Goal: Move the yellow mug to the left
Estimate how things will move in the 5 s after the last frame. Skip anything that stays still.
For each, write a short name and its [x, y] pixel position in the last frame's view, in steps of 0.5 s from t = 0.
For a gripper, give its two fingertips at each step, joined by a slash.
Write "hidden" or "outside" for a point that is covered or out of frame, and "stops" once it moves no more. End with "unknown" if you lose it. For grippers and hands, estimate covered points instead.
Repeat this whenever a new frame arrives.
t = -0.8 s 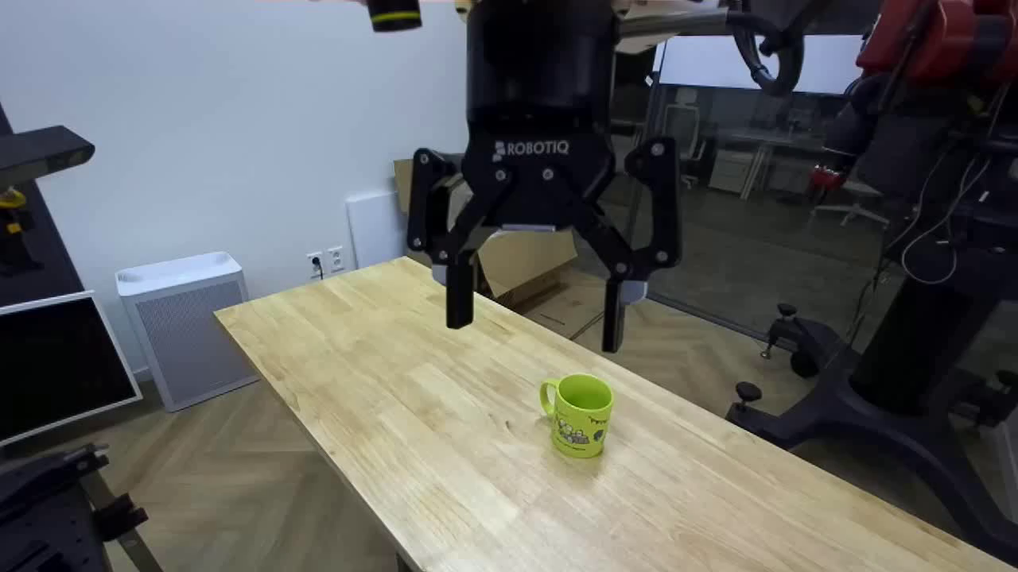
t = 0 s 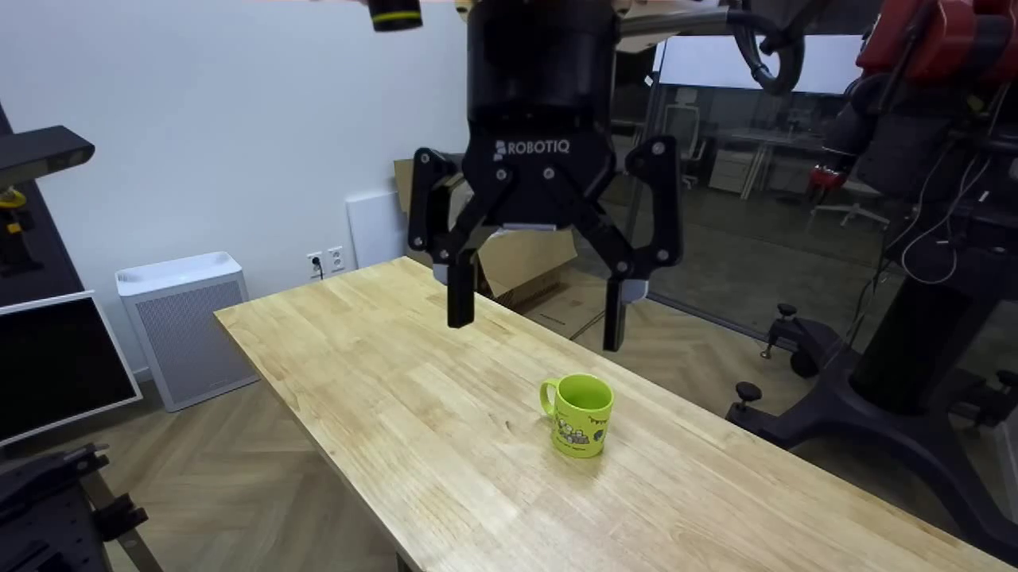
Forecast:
gripper: [611, 344]/[471, 324] [659, 335]/[527, 317] [732, 330]/[620, 307] [686, 342]/[602, 318] [692, 344]/[607, 322] [653, 352]/[583, 339] [639, 370]/[575, 358] [622, 363]/[561, 354] [603, 374]/[544, 362] [583, 391]/[526, 379] [581, 401]/[526, 391]

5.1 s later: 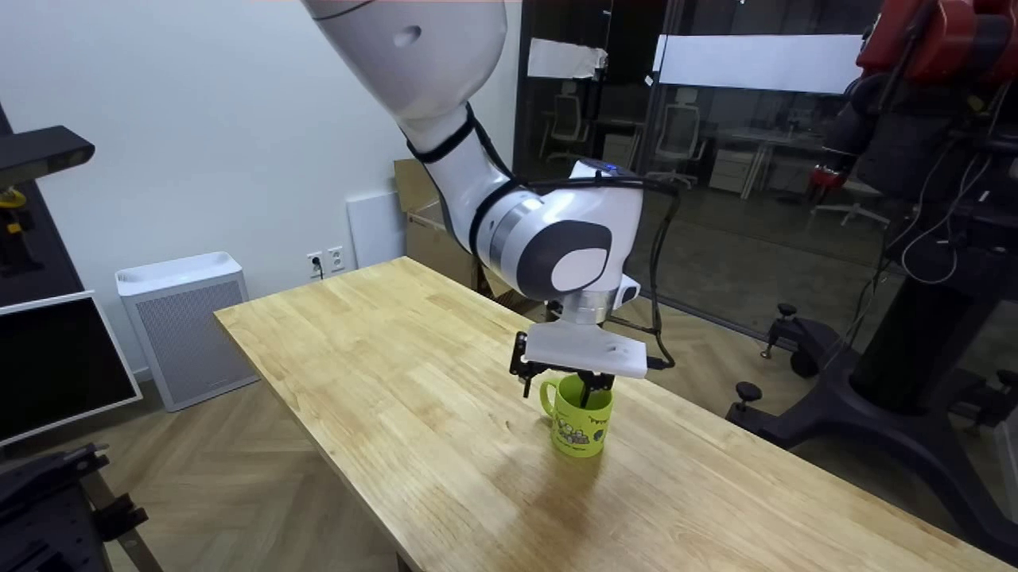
yellow-green mug: [579, 416] [580, 419] [577, 419] [568, 413] [541, 409] [515, 405] [489, 420] [475, 435] [472, 439] [471, 445] [474, 453]
gripper: [581, 403]/[528, 394] [570, 411]/[546, 407] [560, 409]/[554, 408] [548, 402]/[542, 401] [514, 379]/[508, 378] [498, 383]/[492, 382] [467, 402]/[461, 399] [459, 414]/[453, 410] [458, 414]/[453, 410] [456, 436]/[440, 423] [474, 464]/[436, 430]

